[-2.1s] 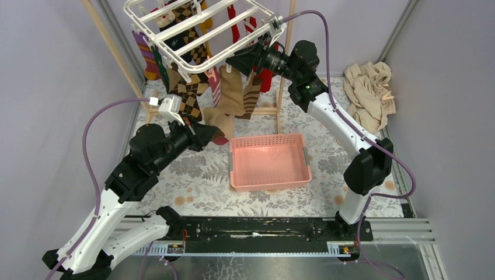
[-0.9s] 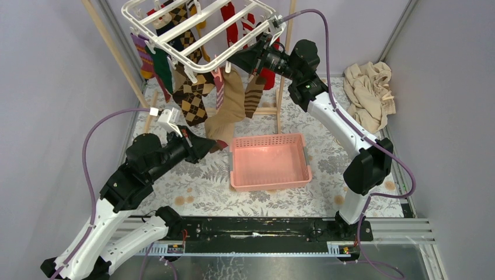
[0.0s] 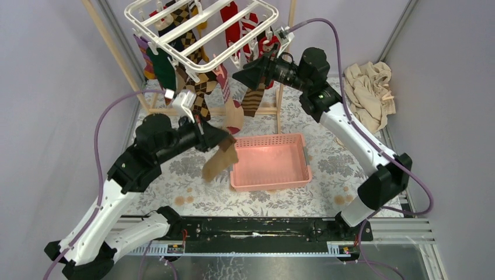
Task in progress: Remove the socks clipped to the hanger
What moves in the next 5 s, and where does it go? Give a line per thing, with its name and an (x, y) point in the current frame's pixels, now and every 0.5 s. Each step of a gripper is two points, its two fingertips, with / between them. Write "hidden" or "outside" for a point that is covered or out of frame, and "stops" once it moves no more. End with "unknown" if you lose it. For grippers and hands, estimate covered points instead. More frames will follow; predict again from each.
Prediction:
plain tan sock: (220, 159) (255, 139) (283, 147) (282, 157) (282, 163) stops
beige sock with maroon toe: (230, 103) (228, 111) (224, 104) (224, 104) (225, 106) (224, 106) (224, 105) (227, 102) (240, 93) (234, 103) (231, 105)
robot's left gripper: (230, 134)/(230, 134) (257, 117)/(257, 117) (281, 135)/(282, 135) (259, 134)/(278, 140) (224, 133)/(243, 137) (196, 143)/(218, 141) (192, 145)/(213, 141) (192, 145)/(213, 142) (209, 140)/(230, 141) (218, 131)/(239, 134) (234, 132)/(241, 135)
robot's right gripper: (233, 74)/(243, 66) (270, 101)/(289, 95) (282, 120)/(302, 114) (281, 112)/(301, 108) (259, 97)/(271, 92) (226, 123)/(243, 113) (217, 119)/(237, 111) (223, 116)/(225, 116) (233, 104)/(234, 104) (231, 114)/(230, 114) (231, 116)/(230, 116)

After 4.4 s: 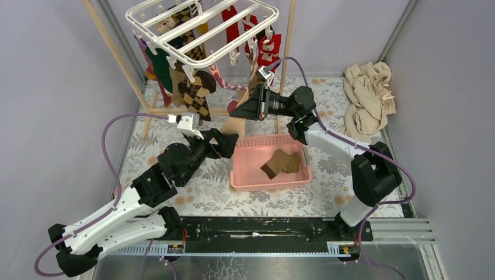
beige sock with maroon toe: (234, 103) (232, 105) (229, 106) (227, 108) (228, 108) (225, 110) (227, 111) (225, 112) stops
robot's left gripper: (218, 132)/(239, 135) (231, 131)/(243, 135) (237, 130)/(237, 130) (237, 125)/(237, 125) (240, 126)/(240, 126) (232, 129)/(232, 129) (233, 132)/(233, 132) (232, 133)/(232, 133) stops
robot's right gripper: (230, 113)/(230, 113) (231, 115)/(231, 116) (230, 117)/(229, 120) (248, 108)/(266, 104) (255, 83)/(277, 76) (221, 74)/(243, 65) (207, 74)/(228, 65) (207, 73)/(227, 66) (206, 67)/(224, 61) (207, 67)/(215, 64) (203, 74)/(220, 68)

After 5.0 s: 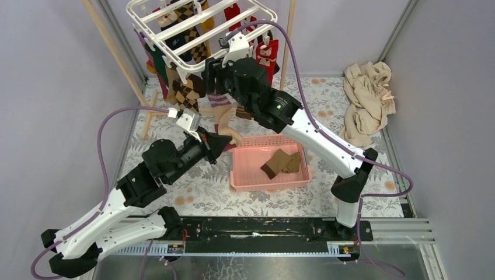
beige sock with maroon toe: (224, 115) (229, 114) (233, 115) (233, 117) (233, 119) (235, 129) (237, 140) (243, 160) (258, 159) (263, 159) (254, 169)
brown argyle sock: (189, 94) (199, 96) (190, 93) (195, 94) stops
robot's left gripper: (232, 137)/(232, 137) (235, 137)/(235, 137) (239, 140)/(239, 140) (241, 142)/(241, 142) (241, 144)/(241, 144) (241, 153)/(241, 153) (245, 163)/(245, 163) (248, 163)/(248, 163) (266, 149)/(266, 149) (269, 146)/(272, 147) (242, 148)/(262, 151)
robot's right gripper: (203, 73)/(220, 68) (208, 67)/(226, 63) (207, 65)/(225, 62) (209, 65)/(225, 62) (213, 60)/(219, 59) (213, 64)/(219, 63) (212, 64)/(219, 63) (208, 70)/(231, 66) (256, 101)/(281, 99) (278, 135)/(301, 133) (281, 153)/(303, 151)

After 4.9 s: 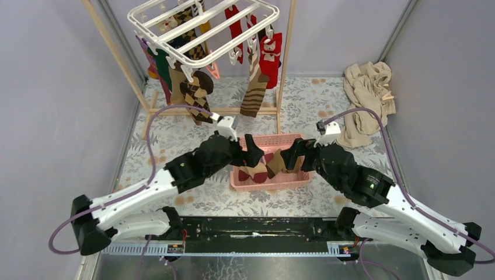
brown argyle sock: (197, 95) (197, 94) (195, 95) (197, 95) (196, 95) (196, 95) (196, 95) (196, 95) (195, 96) (203, 102) (209, 107)
robot's left gripper: (244, 149)/(264, 152) (233, 158)/(253, 161) (232, 162)/(250, 165) (234, 162)/(252, 164) (234, 165)/(252, 167) (223, 167)/(242, 166) (209, 167)/(227, 163) (208, 168)/(226, 163) (208, 168)/(226, 163) (206, 158)/(223, 157) (202, 145)/(218, 146)
robot's right gripper: (282, 152)/(304, 149) (270, 164)/(293, 162) (269, 166)/(292, 162) (270, 172)/(291, 167) (273, 178)/(293, 173) (259, 160)/(278, 152) (222, 111)/(235, 104) (204, 112)/(213, 105) (203, 115)/(203, 115) (213, 118)/(213, 118) (219, 131)/(219, 131)

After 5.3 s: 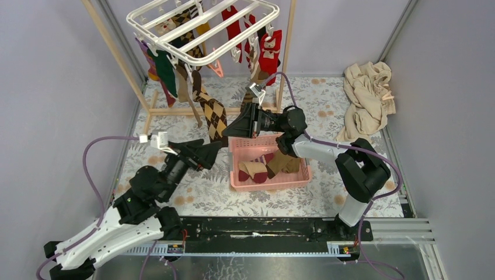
brown argyle sock: (210, 108) (214, 105) (219, 102) (222, 102) (223, 102) (223, 101) (217, 98) (213, 97) stops
robot's left gripper: (207, 141)/(223, 144) (230, 136)/(246, 143) (231, 128)/(243, 135) (228, 123)/(238, 130) (231, 124)/(240, 130) (236, 125)/(236, 125) (220, 118)/(220, 118) stops
robot's right gripper: (222, 132)/(222, 132) (227, 132)/(227, 132) (241, 123)/(241, 123) (240, 125)/(240, 125) (239, 126)/(239, 126) (238, 129)/(238, 129) (246, 118)/(253, 117) (240, 104)/(253, 99) (212, 82)/(227, 76) (197, 74)/(213, 67) (197, 71)/(214, 65)

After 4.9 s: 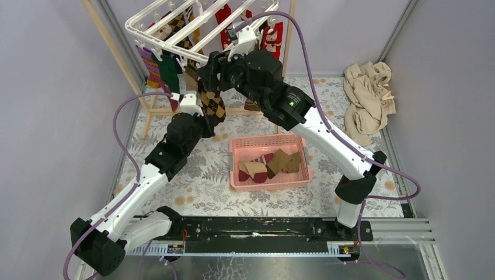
brown argyle sock: (212, 100) (213, 102) (215, 105) (216, 107) (217, 108) (219, 109) (219, 109) (219, 109) (225, 107) (229, 131) (250, 142)
robot's left gripper: (216, 118)/(216, 118) (219, 120)/(219, 120) (221, 122)/(221, 122) (221, 124)/(221, 124) (220, 126)/(220, 126) (224, 128)/(224, 128) (225, 129)/(225, 129) (221, 132)/(221, 132) (218, 133)/(218, 133) (228, 128)/(228, 128) (255, 138)/(255, 138)
robot's right gripper: (198, 70)/(215, 64) (193, 70)/(209, 65) (190, 72)/(203, 68) (194, 71)/(197, 70) (195, 71)/(201, 69) (196, 67)/(207, 64) (202, 62)/(209, 61) (215, 59)/(221, 58) (230, 52)/(235, 52) (234, 74)/(254, 73) (264, 108)/(285, 106)

